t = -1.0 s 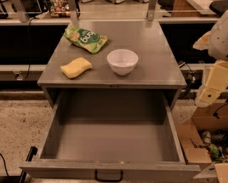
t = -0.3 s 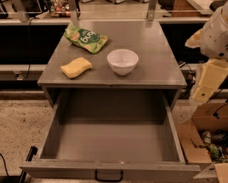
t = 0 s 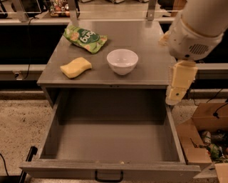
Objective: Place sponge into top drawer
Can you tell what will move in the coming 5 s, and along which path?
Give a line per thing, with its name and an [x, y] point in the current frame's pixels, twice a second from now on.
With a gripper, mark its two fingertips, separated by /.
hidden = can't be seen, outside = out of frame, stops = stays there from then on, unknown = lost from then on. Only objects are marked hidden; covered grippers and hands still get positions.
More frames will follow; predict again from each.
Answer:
yellow sponge: [76, 68] [76, 68] [76, 68] [76, 68] [76, 68] [76, 68] [76, 68] [76, 68] [74, 72] [71, 74] [70, 73]
robot gripper: [171, 104]/[159, 42] [139, 103]/[122, 49] [125, 103]/[106, 53] [123, 85]/[103, 44] [118, 76]/[97, 41] [108, 78]/[87, 47] [101, 80]/[81, 53] [95, 80]/[78, 57] [91, 80]/[77, 65] [86, 77]/[79, 69] [85, 76]/[81, 71]

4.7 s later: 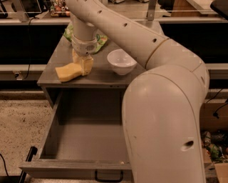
yellow sponge: [70, 72] [71, 74] [72, 79] [75, 86] [78, 92] [86, 110] [95, 124] [101, 133] [101, 135] [102, 139] [103, 139]
robot gripper: [84, 75]/[80, 70] [86, 77]/[81, 72] [88, 85]/[84, 78] [91, 94]/[86, 86] [93, 100]/[89, 92] [99, 118]/[96, 111] [107, 133]/[104, 127] [112, 142]/[110, 136] [113, 145]/[110, 134] [115, 152]/[110, 127] [118, 157]/[109, 114]

